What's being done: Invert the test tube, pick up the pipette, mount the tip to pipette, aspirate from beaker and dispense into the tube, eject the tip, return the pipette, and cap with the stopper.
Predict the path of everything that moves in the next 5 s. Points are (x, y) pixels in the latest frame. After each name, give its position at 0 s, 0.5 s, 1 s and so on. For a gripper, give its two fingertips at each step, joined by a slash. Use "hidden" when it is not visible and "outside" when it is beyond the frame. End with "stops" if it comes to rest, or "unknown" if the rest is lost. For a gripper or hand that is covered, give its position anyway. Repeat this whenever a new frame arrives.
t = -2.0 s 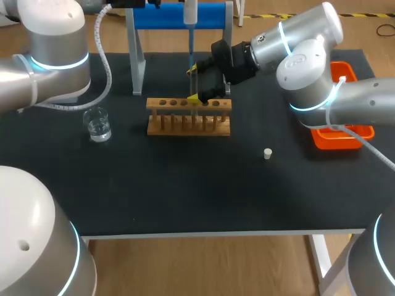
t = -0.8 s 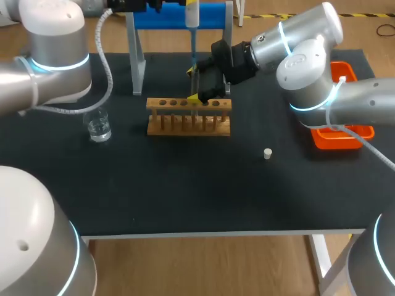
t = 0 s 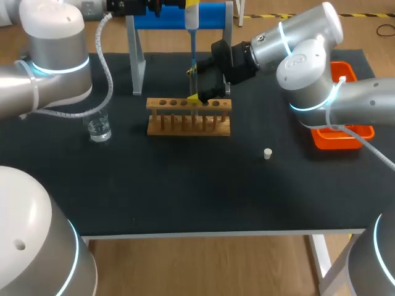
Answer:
white pipette with blue tip: (192, 14) (192, 15) (192, 17) (191, 17) (190, 18) (191, 19) (192, 21) (193, 23) (194, 25) stops
robot's left gripper: outside outside outside outside outside outside/(199, 0) outside/(200, 2) outside/(201, 5) (200, 2)/(202, 7) (201, 4)/(203, 9) (201, 5)/(204, 11)

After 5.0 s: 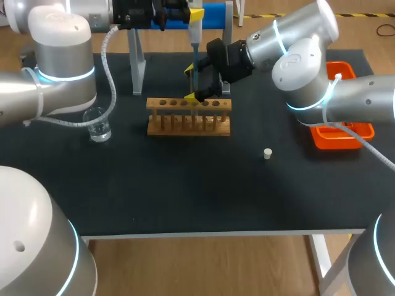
robot's right gripper: (184, 99)/(184, 76) (184, 99)/(184, 76) (184, 99)/(184, 76) (184, 99)/(184, 76) (184, 99)/(184, 76) (194, 98)/(193, 75) (210, 97)/(210, 75) (220, 82)/(222, 59) (234, 58)/(235, 38) (241, 24)/(241, 22) outside

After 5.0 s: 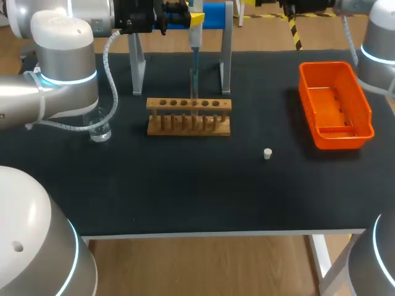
robot's right gripper: outside outside outside outside outside outside outside outside outside outside (240, 23)/outside

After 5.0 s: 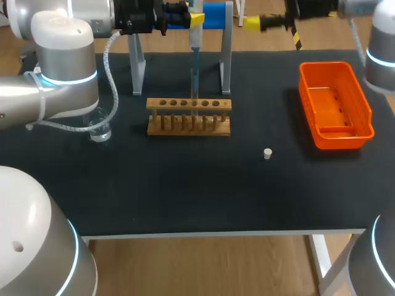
robot's right gripper: (240, 23)/outside (239, 73)/(235, 47) (222, 88)/(220, 65) (204, 88)/(201, 67) (188, 92)/(186, 71) (184, 96)/(184, 76) (183, 100)/(183, 78) stops

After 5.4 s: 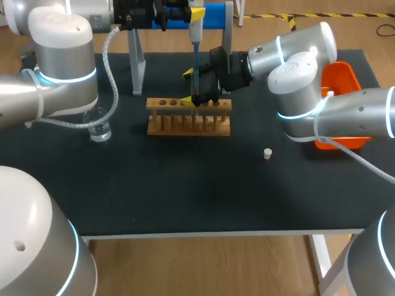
white pipette with blue tip: (196, 27) (196, 22) (196, 18) (197, 13) (199, 7) (169, 19) (134, 77) (141, 99) (167, 99) (194, 96) (196, 95)
robot's left gripper: (202, 4)/(205, 9) outside/(205, 4) outside/(205, 1) outside outside outside (133, 58)/(137, 64) (144, 83)/(147, 90) (176, 83)/(179, 91) (200, 79)/(202, 86) (204, 78)/(205, 85)

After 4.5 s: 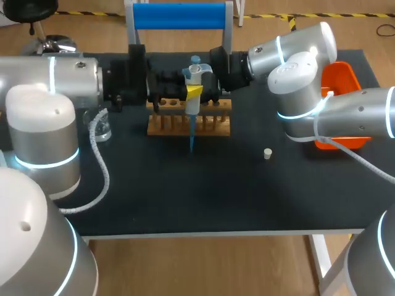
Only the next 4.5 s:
robot's right gripper: (180, 102)/(181, 80) (180, 102)/(181, 80) (188, 100)/(189, 78) (210, 106)/(210, 83) (228, 107)/(225, 83) (228, 114)/(224, 88) (218, 119)/(214, 93) (206, 116)/(203, 91) (195, 108)/(193, 92) (188, 108)/(187, 93)

